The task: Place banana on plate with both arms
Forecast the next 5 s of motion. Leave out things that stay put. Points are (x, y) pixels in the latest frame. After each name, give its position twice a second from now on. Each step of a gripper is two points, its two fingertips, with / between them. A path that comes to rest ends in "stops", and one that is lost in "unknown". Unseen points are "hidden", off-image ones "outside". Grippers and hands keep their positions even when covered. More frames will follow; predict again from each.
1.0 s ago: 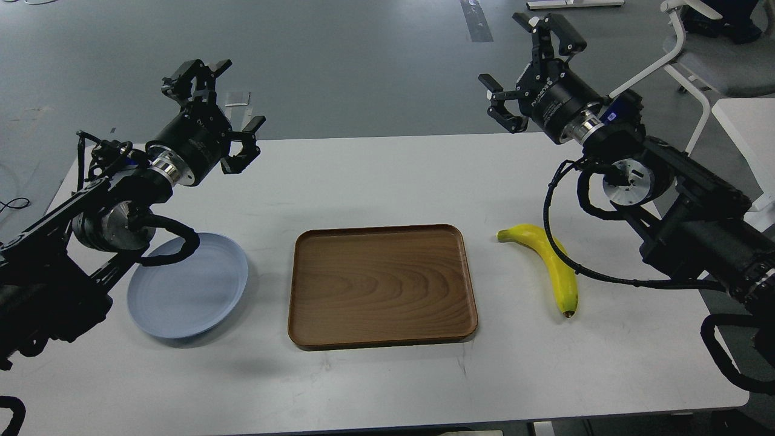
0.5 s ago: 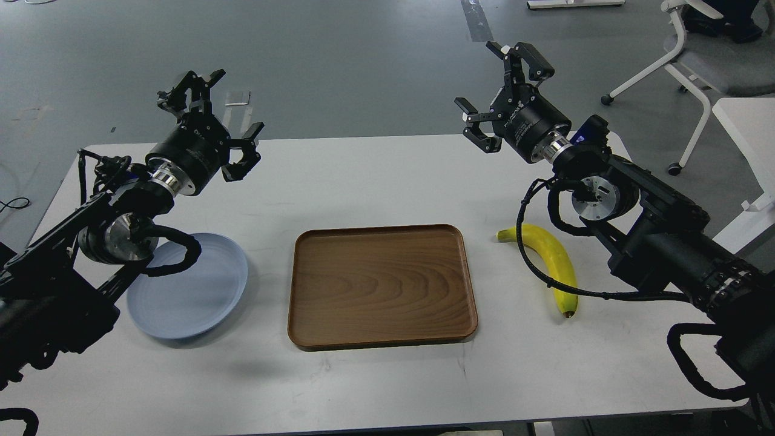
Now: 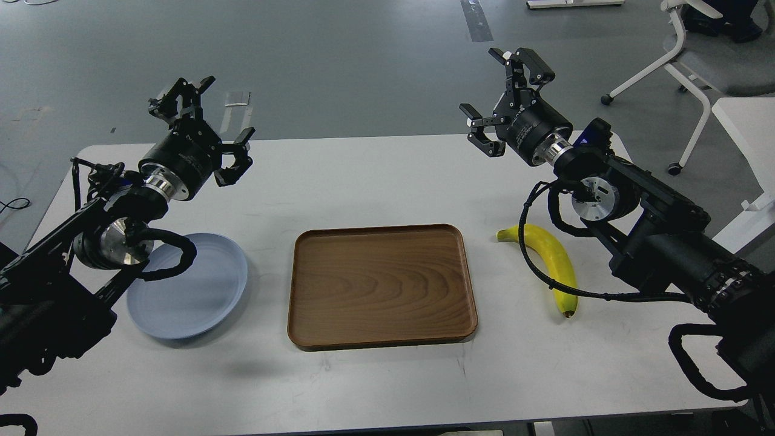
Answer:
light blue plate: (189, 286) (189, 286) (189, 286) (189, 286) (189, 286) (189, 286) (181, 286) (185, 291) (188, 292) (215, 265) (356, 253)
robot's left gripper: (205, 77)/(244, 123) (198, 75)/(237, 121) (192, 73)/(231, 120) (181, 27)/(198, 74) (164, 211)/(121, 211) (151, 278)/(113, 276) (124, 289)/(98, 291) (128, 283)/(106, 285) (123, 285)/(123, 285) (150, 241)/(150, 241) (312, 210)/(312, 210)
robot's right gripper: (494, 50)/(465, 100) (488, 53)/(460, 104) (485, 56)/(457, 107) (480, 55)/(453, 107) (491, 62)/(464, 112) (489, 70)/(464, 120) (494, 74)/(470, 124) (495, 82)/(471, 130) (499, 89)/(475, 137) (504, 86)/(480, 134) (533, 64)/(505, 113)

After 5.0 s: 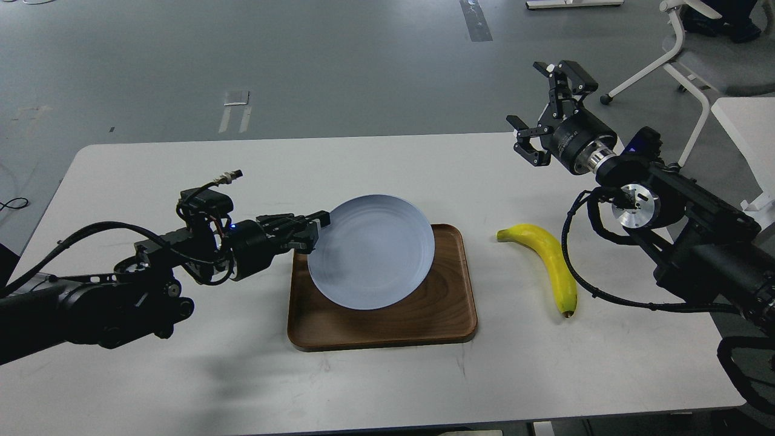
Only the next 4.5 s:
light blue plate: (371, 252) (400, 271) (390, 278) stops
yellow banana: (549, 260) (549, 260) (549, 260) (549, 260) (549, 260) (547, 258) (505, 220) (392, 241) (384, 260) (390, 264)
robot's left gripper: (326, 215)/(326, 215) (362, 241)/(362, 241) (361, 247)/(340, 238) (318, 110)/(288, 124) outside/(215, 44) outside/(196, 41) outside/(193, 43) outside/(178, 44) outside/(174, 44) outside/(194, 50)
robot's right gripper: (539, 63)/(511, 112) (570, 59)/(539, 109) (568, 60)/(537, 110) (544, 82)/(545, 128) (542, 236)/(579, 222) (546, 267)/(553, 264) (504, 213)/(504, 213) (398, 243)/(398, 243) (381, 269)/(405, 238) (384, 123)/(415, 136)

